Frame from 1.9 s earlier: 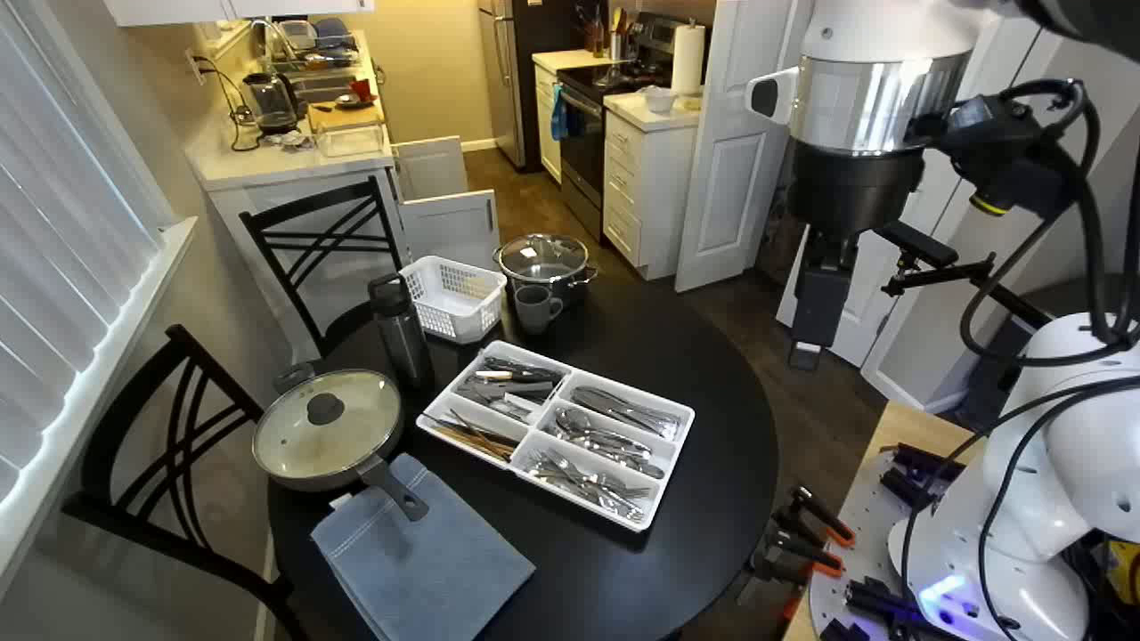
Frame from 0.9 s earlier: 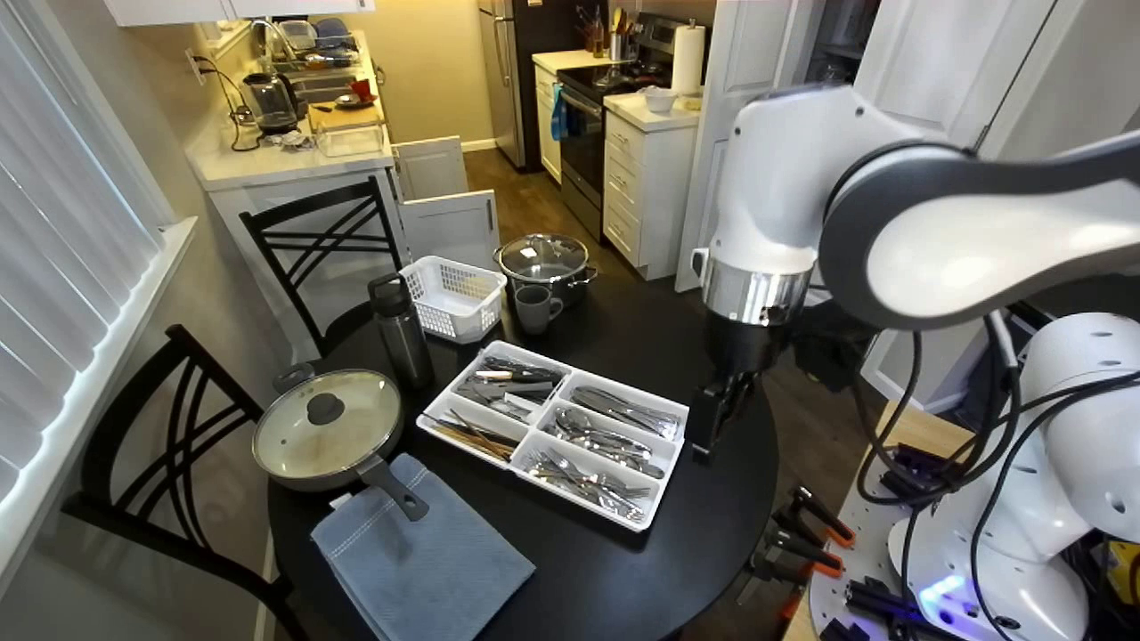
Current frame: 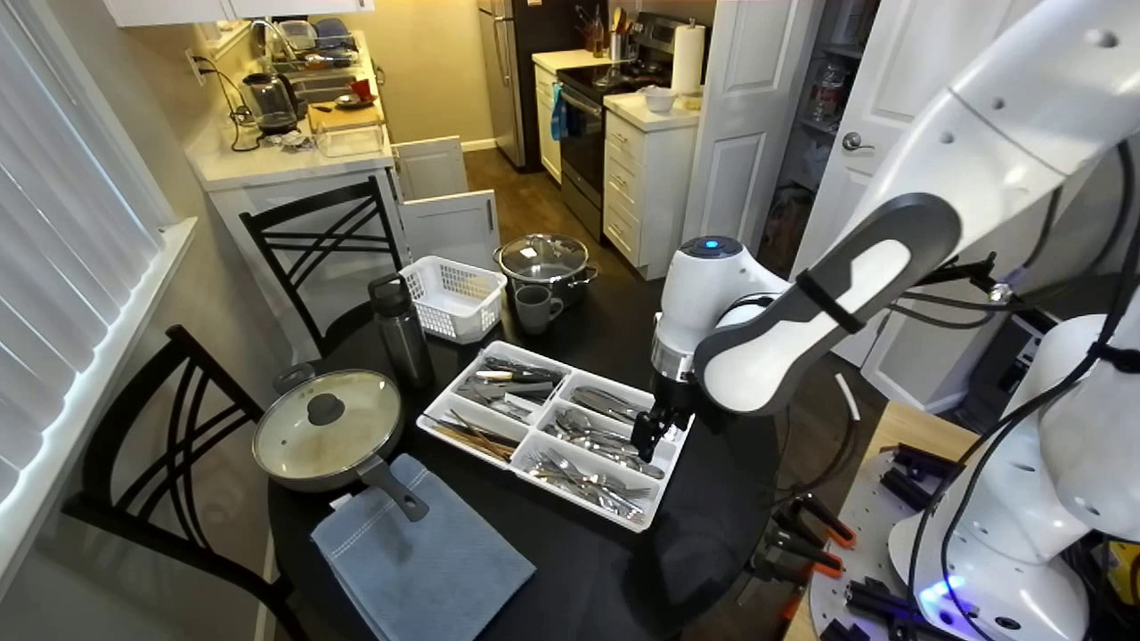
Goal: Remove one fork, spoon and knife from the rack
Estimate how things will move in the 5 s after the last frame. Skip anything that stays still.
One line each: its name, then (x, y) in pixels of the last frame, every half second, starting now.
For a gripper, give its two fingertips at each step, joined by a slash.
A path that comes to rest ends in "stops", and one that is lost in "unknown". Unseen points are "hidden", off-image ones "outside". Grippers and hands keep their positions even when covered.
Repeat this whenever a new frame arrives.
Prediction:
gripper: (679, 428)/(646, 457) (648, 442)/(614, 466) (623, 458)/(588, 480) (606, 475)/(576, 491) (591, 470)/(564, 483) (585, 480)/(575, 485) (574, 480)/(571, 482) (566, 465)/(564, 465) (566, 461)/(565, 461) (581, 485)/(580, 486) (593, 491)/(592, 492)

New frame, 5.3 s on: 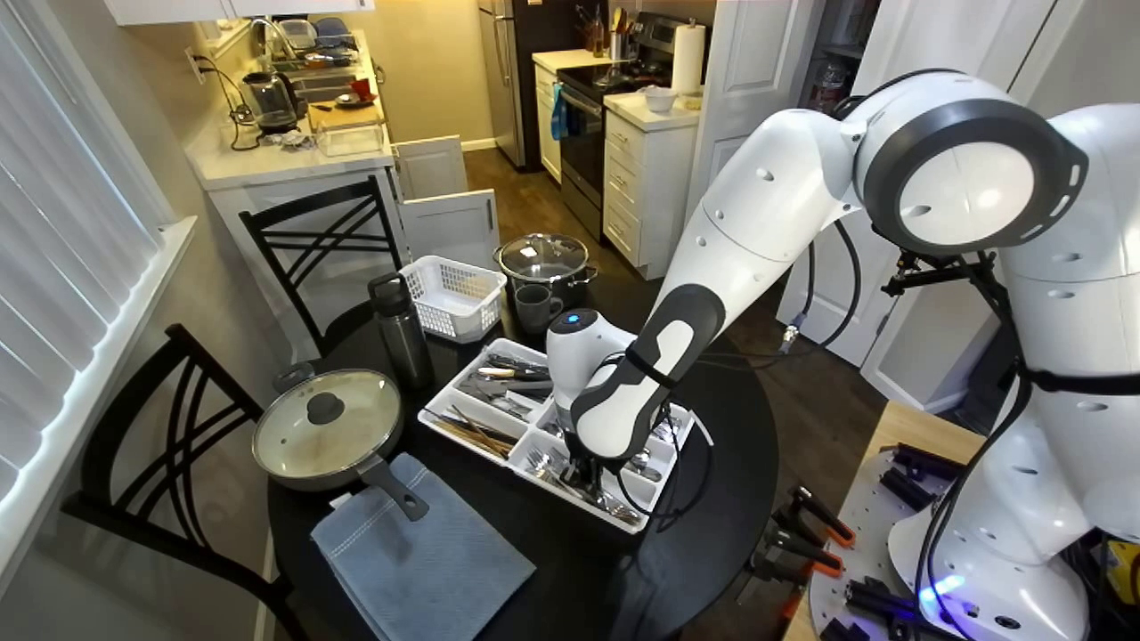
silver fork: (586, 488) (586, 488) (586, 488) (586, 488) (588, 490) (588, 485) (593, 458) (610, 411) (655, 361) (664, 358) (659, 371)
gripper: (596, 488)/(592, 492) (598, 490)/(595, 493) (606, 480)/(590, 501) (610, 477)/(591, 501) (607, 490)/(601, 497) (603, 491)/(601, 494) (580, 461)/(577, 463) (608, 418)/(606, 420) (666, 355)/(665, 357) (691, 358)/(690, 360) (667, 372)/(667, 375)

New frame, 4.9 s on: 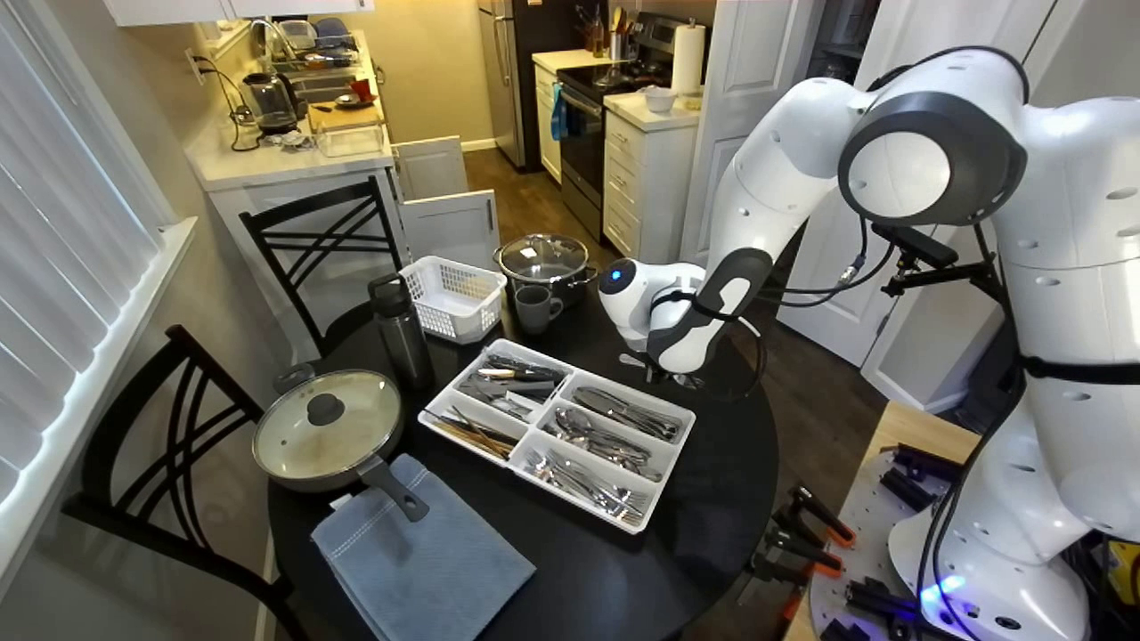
gripper: (670, 373)/(670, 375) (663, 371)/(661, 374) (661, 357)/(653, 377) (647, 358)/(626, 389) (640, 411)/(616, 443) (632, 427)/(608, 458) (615, 427)/(596, 447) (603, 417)/(585, 434) (602, 421)/(587, 433) stops

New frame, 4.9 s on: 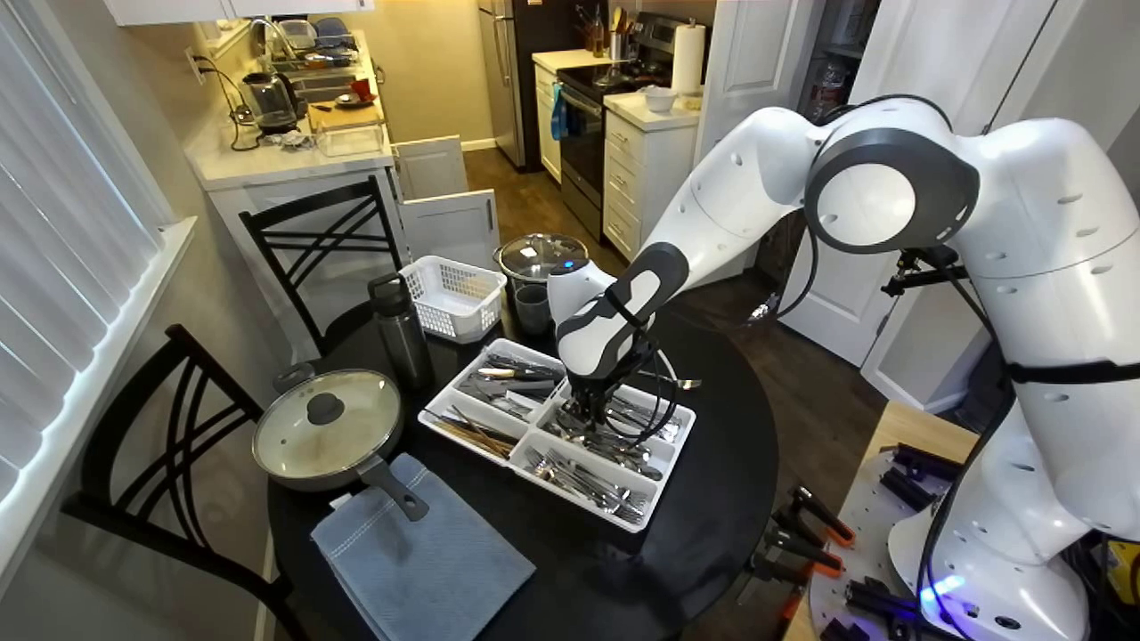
silver spoon: (597, 438) (597, 438) (593, 434) (593, 407) (617, 379) (656, 358) (703, 360) (697, 361) (679, 358) hidden (655, 360)
gripper: (600, 422)/(593, 429) (595, 423)/(587, 430) (582, 423)/(580, 426) (574, 402)/(572, 404) (596, 383)/(594, 385) (646, 355)/(644, 358) (682, 357)/(681, 360) (676, 356)/(676, 359) (660, 349)/(659, 351) (646, 350)/(645, 352) (639, 337)/(633, 351)

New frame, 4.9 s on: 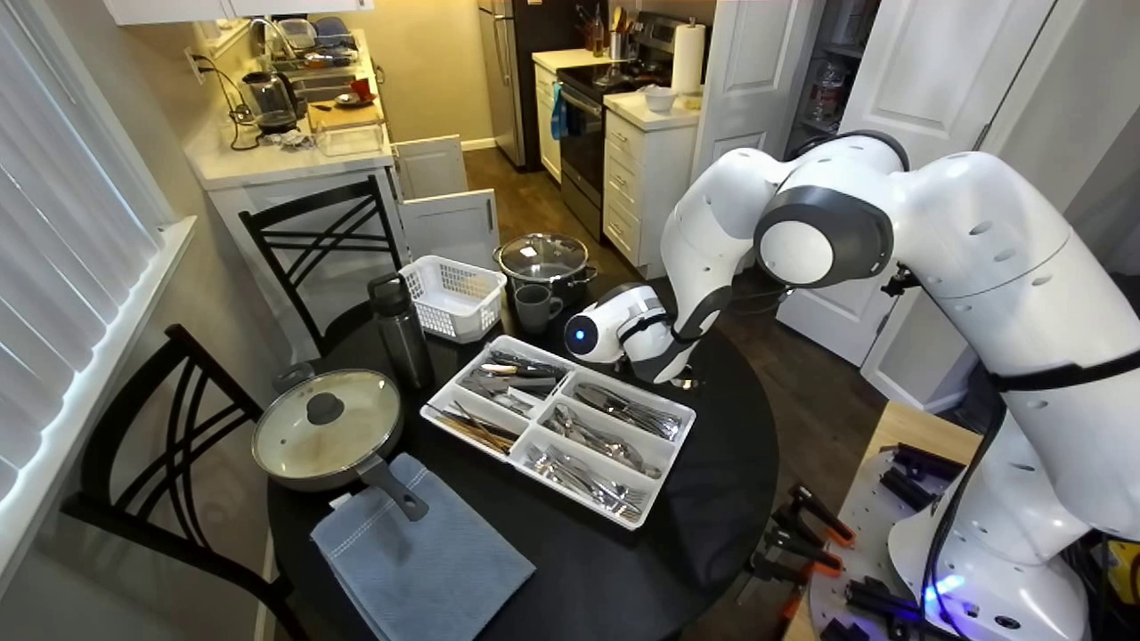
gripper: (641, 342)/(636, 352) (632, 318)/(619, 344) (640, 326)/(616, 359) (661, 375)/(632, 405) (663, 377)/(631, 405) (659, 389)/(624, 411) (659, 396)/(623, 415) (650, 407)/(626, 418) (643, 416)/(624, 422) stops

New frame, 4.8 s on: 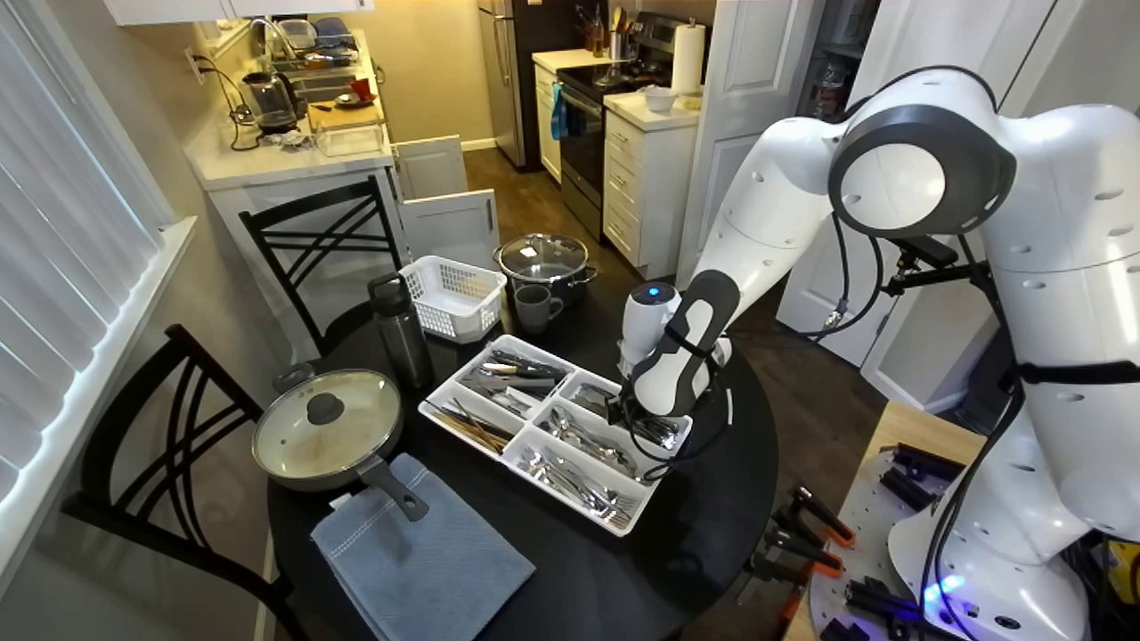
silver table knife: (629, 420) (632, 418) (635, 415) (639, 409) (656, 389) (671, 369) (681, 382) (675, 387) stops
gripper: (645, 425)/(628, 428) (641, 425)/(631, 428) (633, 409)/(629, 410) (634, 405)/(630, 406) (656, 393)/(653, 396) (676, 364)/(674, 368) (695, 386)/(693, 390) (684, 383)/(683, 386) (673, 382)/(669, 390) (673, 364)/(656, 386) (666, 347)/(636, 375)

